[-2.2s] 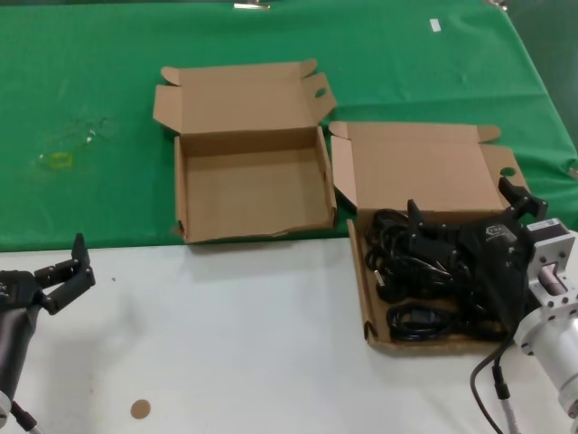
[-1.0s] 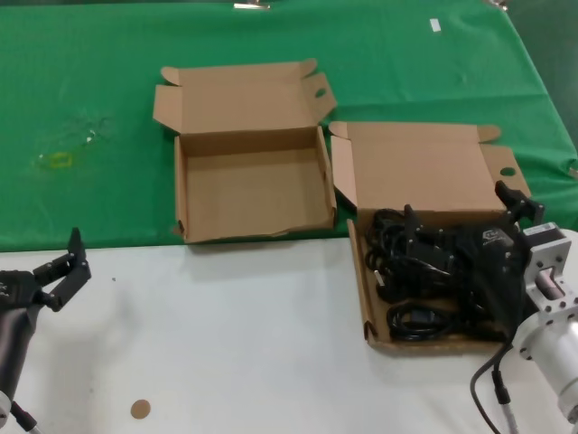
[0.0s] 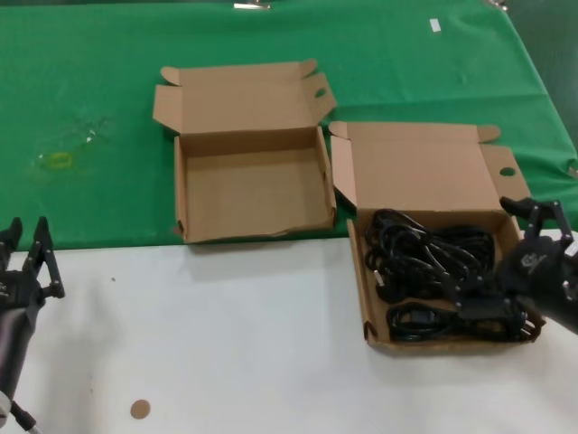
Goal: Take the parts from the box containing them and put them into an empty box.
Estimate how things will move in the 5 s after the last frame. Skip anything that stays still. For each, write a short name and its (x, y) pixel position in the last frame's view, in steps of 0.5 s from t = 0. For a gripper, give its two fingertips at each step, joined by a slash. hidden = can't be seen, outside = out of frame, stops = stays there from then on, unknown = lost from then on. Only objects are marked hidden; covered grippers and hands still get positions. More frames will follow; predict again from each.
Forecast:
black bundled power cord: (433, 255) (433, 255) (433, 255) (433, 255) (433, 255) (434, 253) (399, 214) (364, 176) (297, 159) (257, 168) (257, 184)
robot's left gripper: (20, 226)/(49, 225) (29, 225)/(40, 224) stops
robot's right gripper: (440, 270)/(506, 204) (466, 298)/(516, 222) (453, 308)/(490, 237) (448, 299)/(474, 246) (451, 281)/(462, 257) (452, 266)/(457, 256) (452, 226)/(456, 219) (389, 167)/(392, 160) (283, 148)/(286, 141) (249, 158)/(252, 151) (258, 159)/(261, 149)

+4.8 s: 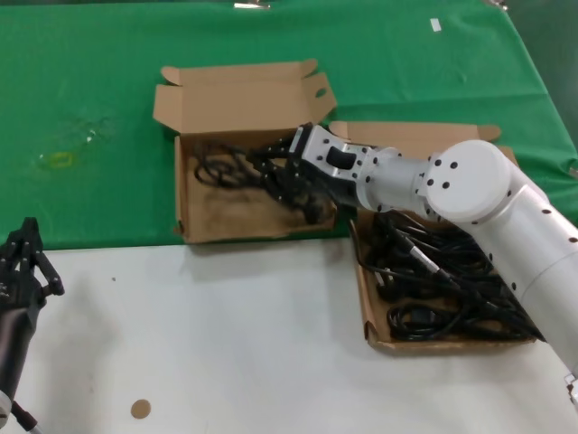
robot's left gripper: (32, 224)/(38, 224) (32, 224)/(38, 224) (29, 225)/(40, 224) (13, 228)/(55, 225) outside/(69, 229) outside/(80, 235) stops
robot's right gripper: (254, 160)/(257, 152) (259, 158)/(266, 140) (259, 170)/(281, 132) (272, 185)/(320, 130) (301, 191)/(367, 140) (343, 195)/(420, 157) (394, 203)/(478, 179) (408, 206)/(494, 185) stops

